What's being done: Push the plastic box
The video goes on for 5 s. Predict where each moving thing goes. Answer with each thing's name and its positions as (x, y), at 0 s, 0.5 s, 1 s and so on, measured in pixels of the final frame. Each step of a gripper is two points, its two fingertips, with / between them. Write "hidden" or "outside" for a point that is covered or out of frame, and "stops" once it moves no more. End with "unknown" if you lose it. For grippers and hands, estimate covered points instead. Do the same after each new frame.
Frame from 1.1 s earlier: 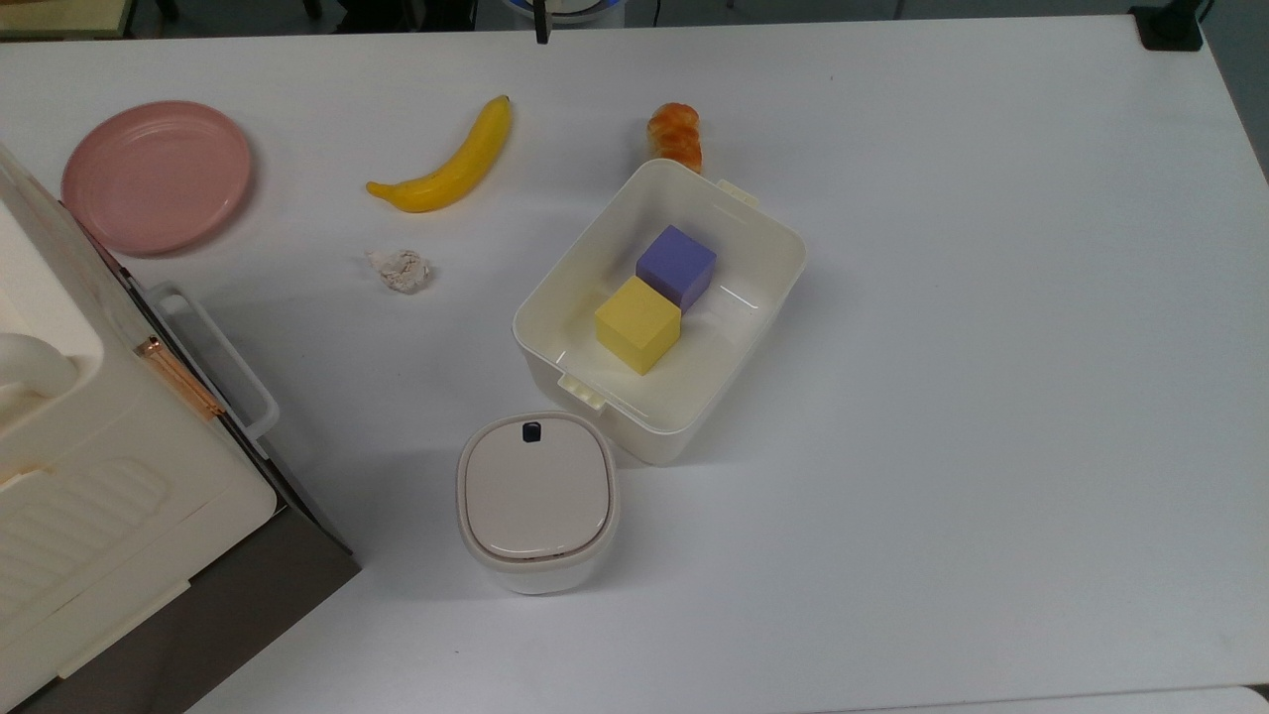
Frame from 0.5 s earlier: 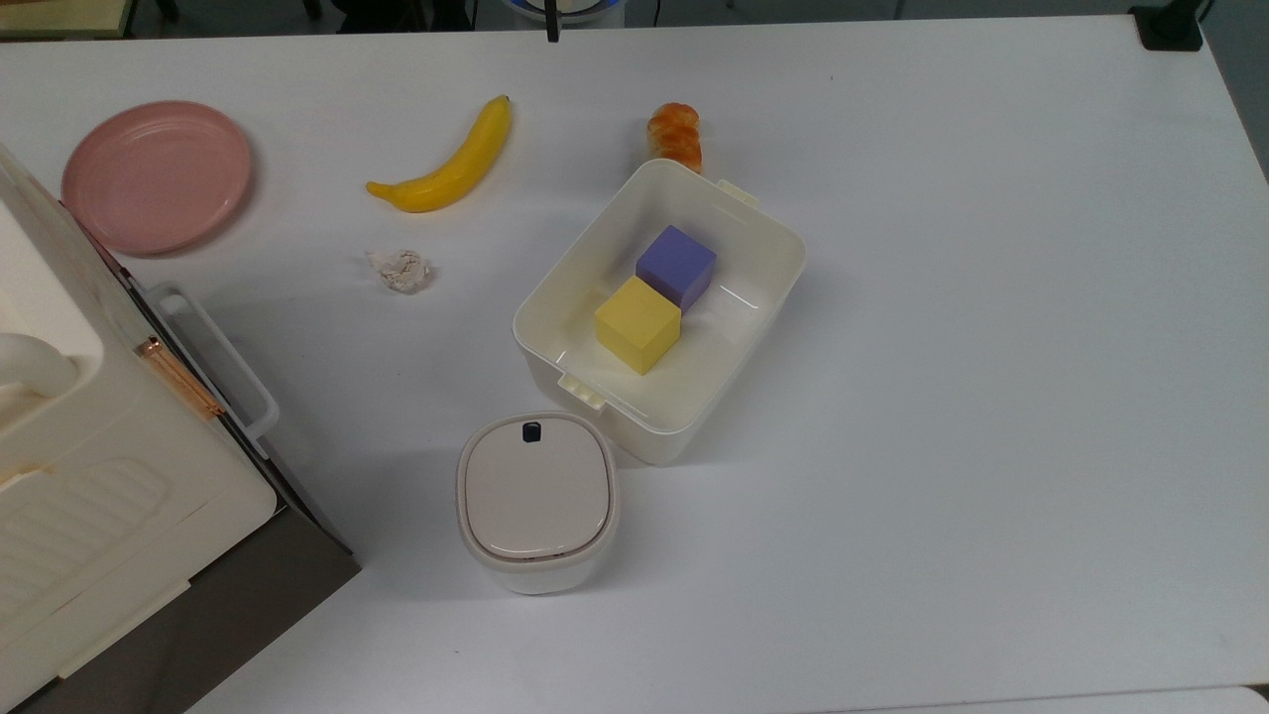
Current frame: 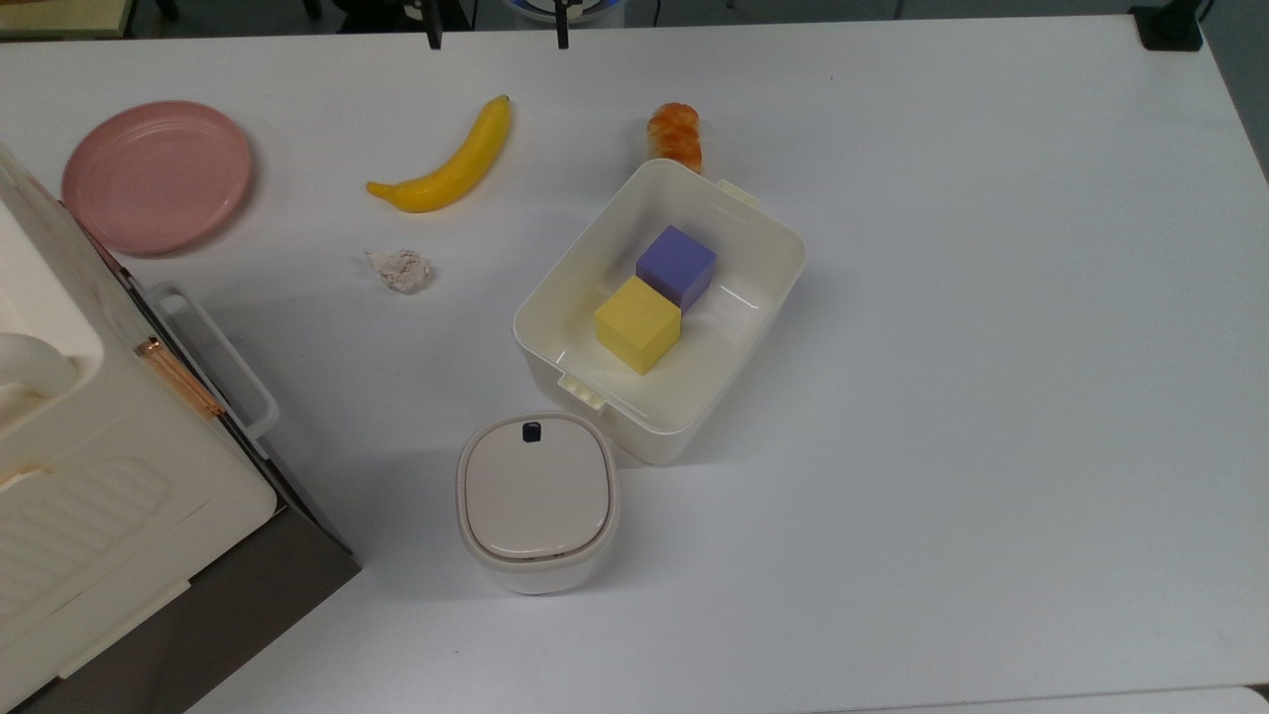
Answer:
cream plastic box: (660, 307) (660, 307) (660, 307) (660, 307) (660, 307) (660, 307) (660, 307) (660, 307) (664, 309) (679, 323) (692, 337)
yellow cube: (637, 323) (637, 323) (637, 323) (637, 323) (637, 323) (637, 323) (637, 323) (637, 323) (640, 326) (657, 338) (668, 351)
purple cube: (676, 268) (676, 268) (676, 268) (676, 268) (676, 268) (676, 268) (676, 268) (676, 268) (680, 271) (700, 286) (713, 299)
gripper: (445, 42)/(558, 42) (455, 91)/(554, 55) (470, 179)/(550, 130) (490, 202)/(556, 145) (506, 236)/(565, 177) (523, 248)/(578, 187) (525, 253)/(580, 192) (535, 269)/(590, 210) (541, 270)/(603, 217) (562, 284)/(626, 234) (561, 300)/(628, 250)

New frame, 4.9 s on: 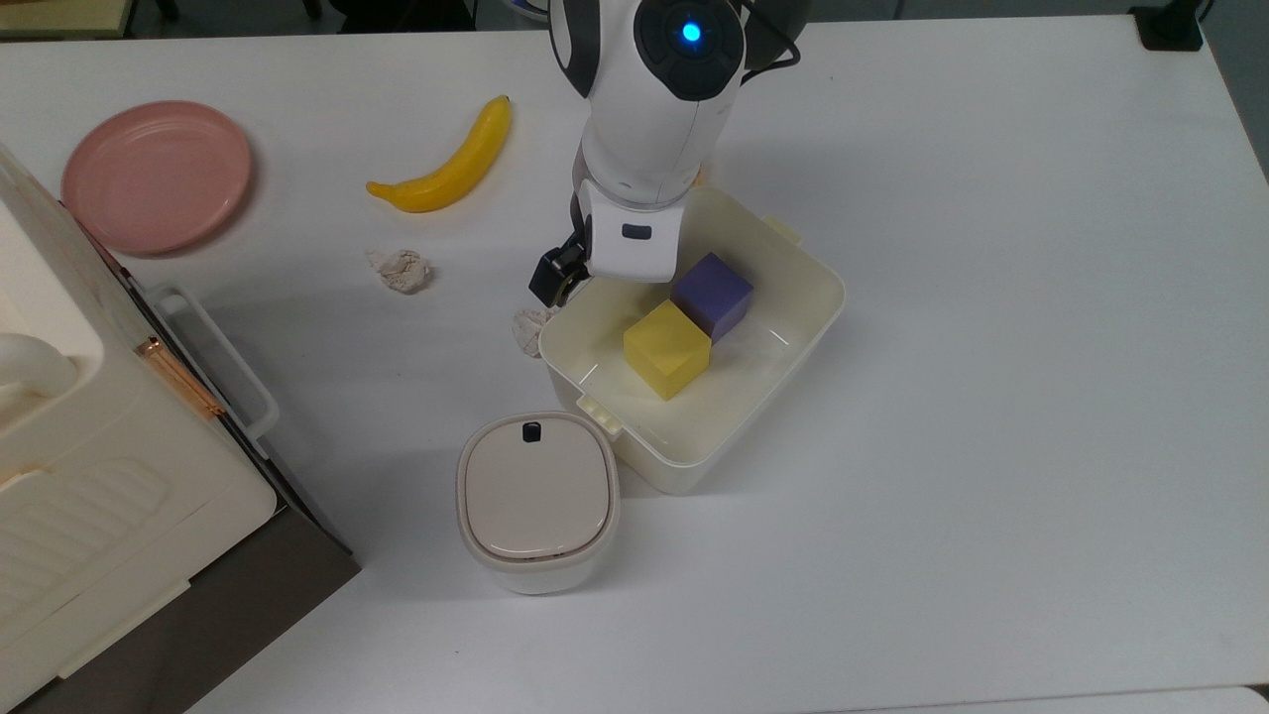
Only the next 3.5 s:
cream plastic box: (690, 335) (700, 345) (717, 362) (732, 372) (747, 385) stops
yellow cube: (666, 349) (676, 359) (693, 372) (705, 382) (717, 393) stops
purple cube: (712, 298) (719, 305) (740, 320) (754, 332) (769, 343) stops
gripper: (562, 298)/(628, 248) (556, 313)/(625, 266) (570, 325)/(643, 283) (579, 328)/(655, 290) (597, 330)/(678, 299) (582, 312)/(670, 284) (472, 59)/(585, 64) (447, 26)/(554, 51)

